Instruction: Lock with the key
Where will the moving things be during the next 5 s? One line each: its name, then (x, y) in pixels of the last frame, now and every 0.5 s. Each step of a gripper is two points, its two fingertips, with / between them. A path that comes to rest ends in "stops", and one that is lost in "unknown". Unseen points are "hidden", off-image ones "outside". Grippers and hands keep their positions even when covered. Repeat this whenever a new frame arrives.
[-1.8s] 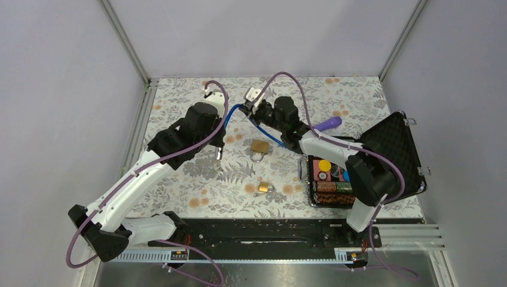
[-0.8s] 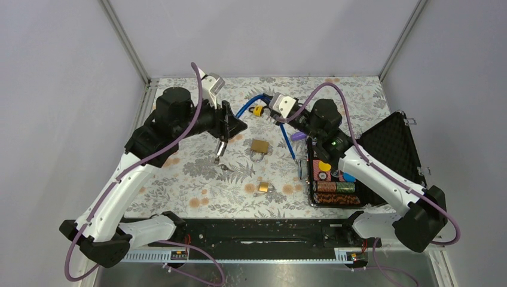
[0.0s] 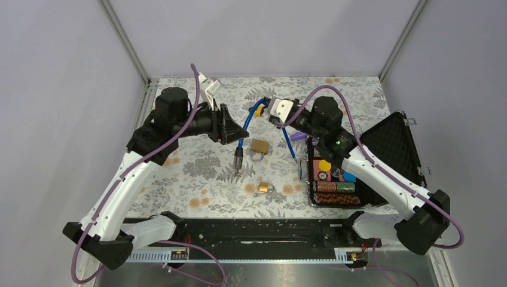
blue cable lock: (265, 131) (267, 131) (267, 128) (262, 115) (263, 107) (262, 106) (260, 106) (264, 104) (269, 102) (269, 91) (268, 87)
small silver keys: (238, 175) (241, 176) (240, 170) (244, 159) (245, 151) (243, 150) (242, 149) (245, 154) (255, 158) (265, 151) (267, 149)
robot's left gripper: (240, 128)/(249, 133) (244, 134)/(250, 139) (249, 138)/(250, 139) (249, 123)/(250, 124) (249, 114)/(250, 116) (245, 114)/(246, 116) (245, 115)/(246, 116) (243, 119)/(245, 120) (250, 126)/(251, 126) (257, 115)/(257, 114) (258, 117)/(258, 116)
robot's right gripper: (263, 99)/(263, 99) (264, 98)/(264, 98) (264, 97)/(264, 97) (261, 111)/(275, 90) (272, 138)/(288, 125) (273, 131)/(291, 125) (273, 136)/(282, 134) (272, 133)/(274, 133) (271, 128)/(272, 128) (264, 119)/(266, 118) (268, 106)/(270, 105)

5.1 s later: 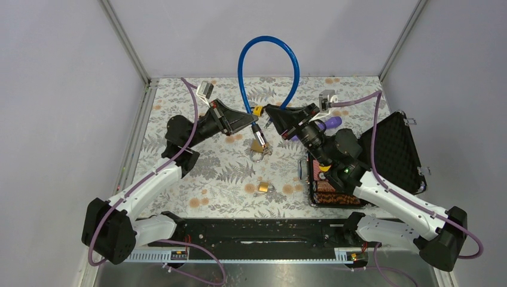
blue cable lock: (268, 86) (267, 86) (267, 87) (264, 89) (261, 94) (255, 100) (250, 101) (259, 102) (275, 109) (272, 103) (268, 98)
small silver keys: (267, 149) (266, 149) (267, 148) (265, 148) (257, 153) (254, 156) (258, 156) (259, 155) (255, 153) (254, 152) (252, 148)
robot's left gripper: (258, 117)/(258, 116) (258, 116)/(258, 116) (258, 115)/(258, 114) (257, 115)/(256, 114) (256, 118)/(255, 117) (254, 120)/(253, 118) (254, 121)/(253, 119) (254, 121)/(253, 119) (253, 120)/(251, 118) (248, 115)/(247, 113) (245, 112)/(244, 112)
robot's right gripper: (267, 107)/(269, 106) (262, 110)/(263, 109) (262, 112)/(264, 111) (260, 114)/(261, 113) (250, 122)/(252, 120) (247, 126)/(249, 124) (247, 128)/(248, 126) (252, 127)/(256, 122) (257, 142)/(273, 127) (256, 152)/(268, 139) (247, 153)/(251, 147)

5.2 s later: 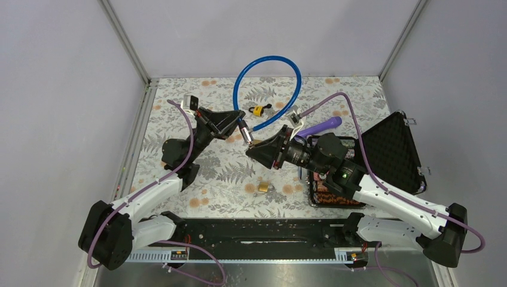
blue cable lock: (267, 96) (267, 96) (264, 98) (259, 101) (255, 104) (237, 99) (229, 127) (224, 147) (222, 152) stops
small silver keys: (252, 147) (251, 146) (252, 147) (255, 149) (256, 156) (251, 164) (253, 162) (248, 161) (242, 161) hidden hidden
robot's left gripper: (244, 111)/(243, 111) (243, 111)/(241, 110) (241, 114)/(240, 113) (241, 119)/(241, 118) (236, 124)/(237, 124) (220, 112)/(220, 111) (218, 135)/(220, 134) (204, 159)/(214, 151) (186, 165)/(202, 149) (176, 159)/(194, 143) (165, 154)/(186, 139)
robot's right gripper: (246, 151)/(249, 147) (246, 147)/(247, 146) (251, 144)/(251, 144) (254, 148)/(254, 148) (254, 153)/(254, 153) (254, 165)/(254, 165) (257, 162)/(257, 162) (255, 163)/(255, 163) (236, 158)/(236, 158) (222, 152)/(233, 150) (269, 129)/(290, 127)

